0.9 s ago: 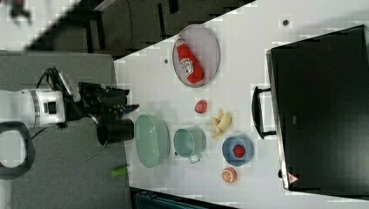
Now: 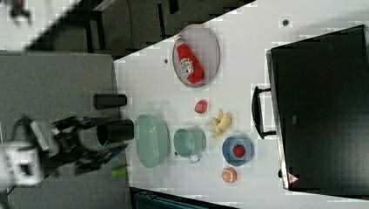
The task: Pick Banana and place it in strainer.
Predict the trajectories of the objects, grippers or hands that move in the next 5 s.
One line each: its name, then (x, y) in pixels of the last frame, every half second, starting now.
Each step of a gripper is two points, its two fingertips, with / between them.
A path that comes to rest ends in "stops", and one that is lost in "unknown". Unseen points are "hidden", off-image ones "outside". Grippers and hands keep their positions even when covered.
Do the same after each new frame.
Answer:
peeled toy banana: (221, 123) (221, 123) (221, 123) (220, 123) (218, 122) (215, 122) (199, 128) (147, 124) (98, 121) (114, 150) (128, 155)
black robot gripper: (110, 120)/(127, 145) (144, 117)/(160, 139) (178, 114)/(193, 133) (209, 112)/(222, 128) (210, 115)/(221, 127) (212, 117)/(220, 127) (197, 126)/(205, 133) (146, 124)/(153, 130) (99, 123)/(106, 127) (114, 151)/(120, 156) (115, 150)/(121, 160)

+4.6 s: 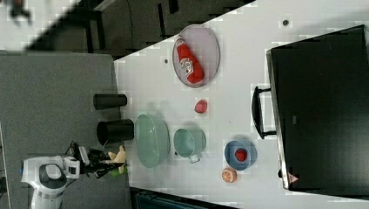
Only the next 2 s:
peeled toy banana: (118, 158) (131, 154) (144, 149) (152, 147) (152, 147)
black robot gripper: (118, 159)/(124, 164) (114, 147)/(120, 159) (110, 135)/(116, 154) (116, 127)/(124, 152) (135, 125)/(147, 156)

